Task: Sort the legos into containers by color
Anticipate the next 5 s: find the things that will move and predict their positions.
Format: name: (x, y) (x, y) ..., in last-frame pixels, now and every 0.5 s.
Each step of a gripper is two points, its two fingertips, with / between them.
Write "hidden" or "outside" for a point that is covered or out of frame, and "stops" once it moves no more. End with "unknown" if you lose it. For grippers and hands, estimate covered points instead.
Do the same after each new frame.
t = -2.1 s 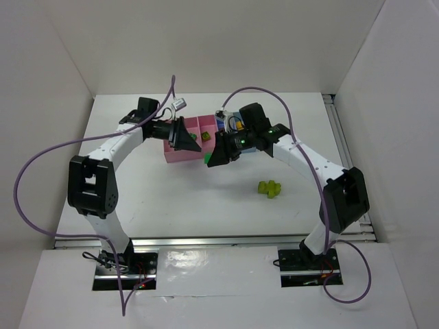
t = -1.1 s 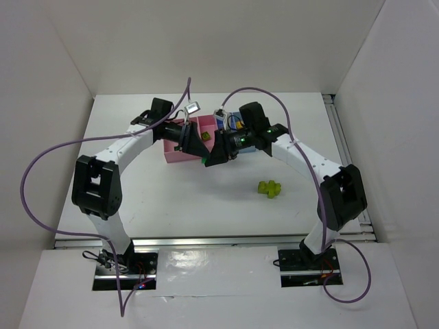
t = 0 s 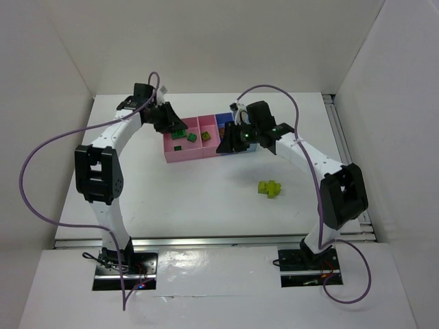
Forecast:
small lime lego: (263, 188) (263, 188) (263, 188) (263, 188) (263, 188) (261, 185) (248, 181) (232, 181) (227, 184) hidden (233, 174)
square lime lego: (265, 187) (265, 187) (265, 187) (265, 187) (265, 187) (264, 186) (251, 181) (236, 181) (230, 183) hidden (235, 177)
long lime lego: (272, 190) (272, 190) (272, 190) (272, 190) (272, 190) (270, 188) (257, 183) (242, 183) (237, 186) (237, 185) (239, 182)
lime lego block: (277, 188) (277, 188) hidden (277, 188) (277, 188) (275, 188) (262, 183) (247, 182) (241, 184) (242, 182) (243, 180)
robot's left gripper: (179, 131)/(183, 129) (163, 129)/(180, 122) (136, 134)/(155, 122) (154, 150)/(173, 143) (187, 150)/(206, 150) (197, 157)/(216, 159) (215, 162)/(230, 165) (214, 163)/(228, 172) (216, 168)/(228, 180) (222, 178)/(231, 189) (225, 181)/(225, 181)
robot's right gripper: (217, 151)/(223, 150) (196, 134)/(203, 133) (180, 130)/(196, 127) (247, 151)/(258, 153) (273, 180)/(286, 185) (275, 187)/(280, 188) (268, 183)/(272, 184) (244, 177)/(247, 177) (239, 180)/(241, 181) stops

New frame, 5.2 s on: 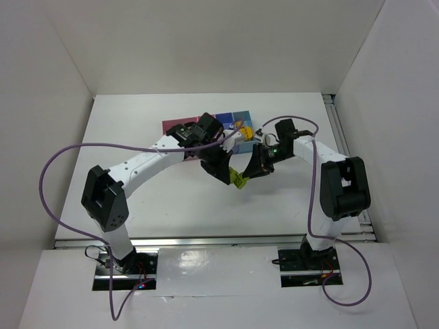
small lime lego: (233, 174) (218, 159) (213, 153) (214, 150) (213, 148) (196, 141) hidden hidden (210, 144) stops
square lime lego: (235, 177) (220, 159) (216, 154) (218, 152) (216, 150) hidden hidden hidden hidden (206, 138) (206, 138)
long lime lego: (240, 181) (251, 179) (253, 184) stops
lime lego block: (244, 179) (256, 178) stops
robot's left gripper: (224, 176)/(224, 176) (212, 161)/(212, 161) (210, 158)/(210, 158) (212, 155)/(212, 155) (212, 155)/(212, 155) (195, 148)/(195, 148) (184, 142)/(184, 142) (202, 135)/(202, 135) (194, 132)/(207, 130) (149, 126)/(163, 119) (165, 136)/(179, 131)
robot's right gripper: (244, 176)/(246, 177) (255, 174)/(261, 176) (244, 158)/(254, 160) (222, 155)/(227, 154) (215, 155)/(215, 155) (221, 148)/(224, 148) (226, 141)/(232, 142) (230, 131)/(237, 132) (221, 126)/(228, 127) (201, 127)/(217, 128) (238, 141)/(243, 141)

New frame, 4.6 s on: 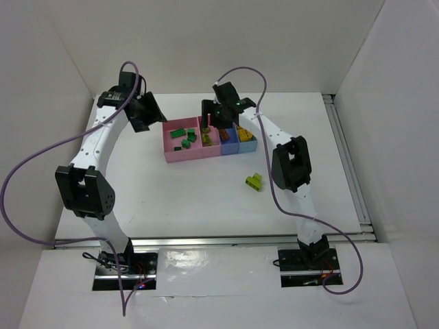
long lime lego: (253, 184) (253, 184) (253, 184) (253, 184) (249, 171) (240, 162) (236, 164) (235, 162) (233, 161) (222, 153) hidden
lime lego block: (257, 178) (257, 178) (257, 178) (257, 178) (253, 167) (243, 158) (239, 160) (238, 158) (237, 157) (240, 140) (241, 135)
robot's left gripper: (150, 128)/(163, 121) (169, 136)/(183, 132) (189, 139)/(202, 138) (191, 141)/(205, 140) (203, 151)/(220, 152) (221, 167)/(235, 165) (226, 163)/(234, 162) (228, 163)/(229, 163) (226, 163)/(228, 162) (215, 160)/(217, 160) (206, 122)/(208, 122)
robot's right gripper: (202, 127)/(217, 128) (240, 146)/(252, 147) (251, 173)/(268, 179) (254, 177)/(263, 181) (252, 169)/(259, 172) (240, 155)/(247, 158) (234, 156)/(241, 158) (232, 154)/(239, 157) (233, 153)/(240, 155) (239, 139)/(245, 142) (239, 133)/(246, 136)

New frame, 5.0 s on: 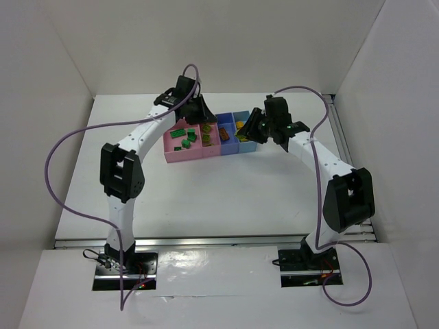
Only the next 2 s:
lime lego block: (241, 135) (237, 136) (220, 130) (207, 131) (206, 131)
robot's left gripper: (206, 122)/(208, 122) (198, 132)/(210, 130) (174, 118)/(188, 112) (149, 130)/(162, 122) (141, 128)/(155, 121)
robot's right gripper: (239, 133)/(246, 136) (236, 134)/(242, 137) (217, 128)/(223, 130) (206, 122)/(223, 124) (267, 113)/(288, 124)

